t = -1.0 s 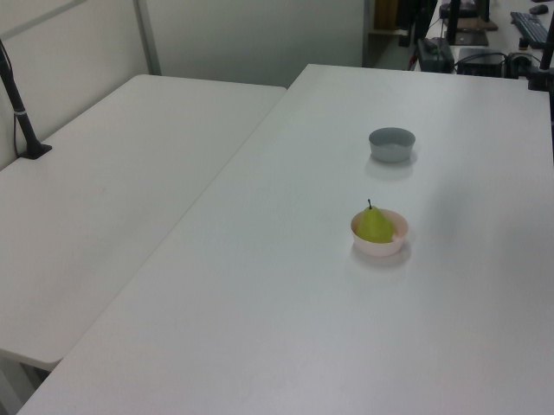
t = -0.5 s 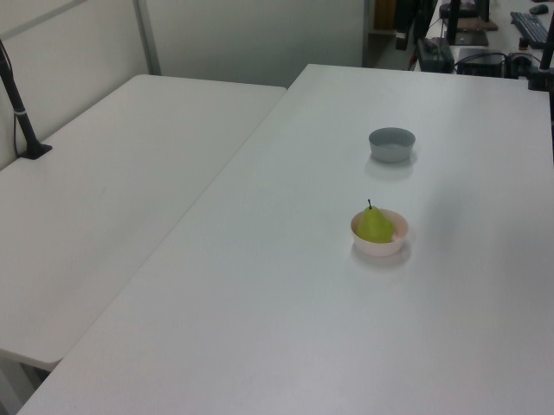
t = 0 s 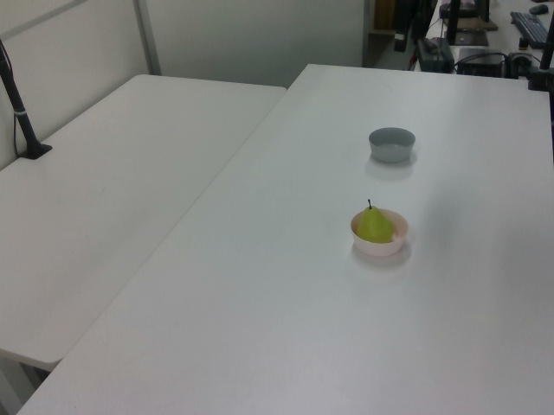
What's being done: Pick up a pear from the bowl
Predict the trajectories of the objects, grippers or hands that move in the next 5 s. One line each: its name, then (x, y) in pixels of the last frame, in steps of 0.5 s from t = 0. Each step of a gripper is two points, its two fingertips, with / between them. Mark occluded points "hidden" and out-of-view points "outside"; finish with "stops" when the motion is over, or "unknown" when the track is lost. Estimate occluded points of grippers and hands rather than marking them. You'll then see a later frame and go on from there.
green pear: (375, 227) (375, 227) (375, 227) (375, 227) (375, 227) (375, 227) (375, 227) (372, 227) (369, 208) (377, 143) (391, 109)
gripper: (415, 39)/(400, 51) (389, 73)/(382, 88) (368, 122)/(368, 141) (372, 158)/(379, 179) (366, 186)/(374, 208) (370, 206)/(381, 229) (376, 215)/(387, 237) (373, 219)/(383, 238) (369, 198)/(379, 216) (380, 137)/(388, 152) (398, 101)/(401, 113)

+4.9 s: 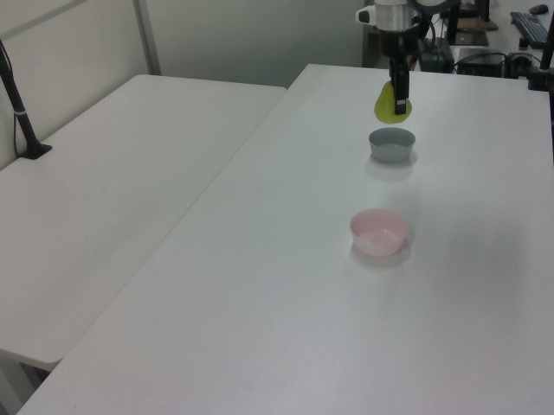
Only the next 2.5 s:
green pear: (393, 104) (379, 138) (373, 167) (375, 175) stops
gripper: (398, 101)/(400, 114) (382, 136)/(385, 149) (378, 163)/(380, 177) (379, 169)/(382, 183) (376, 125)/(377, 145) (405, 72)/(396, 90)

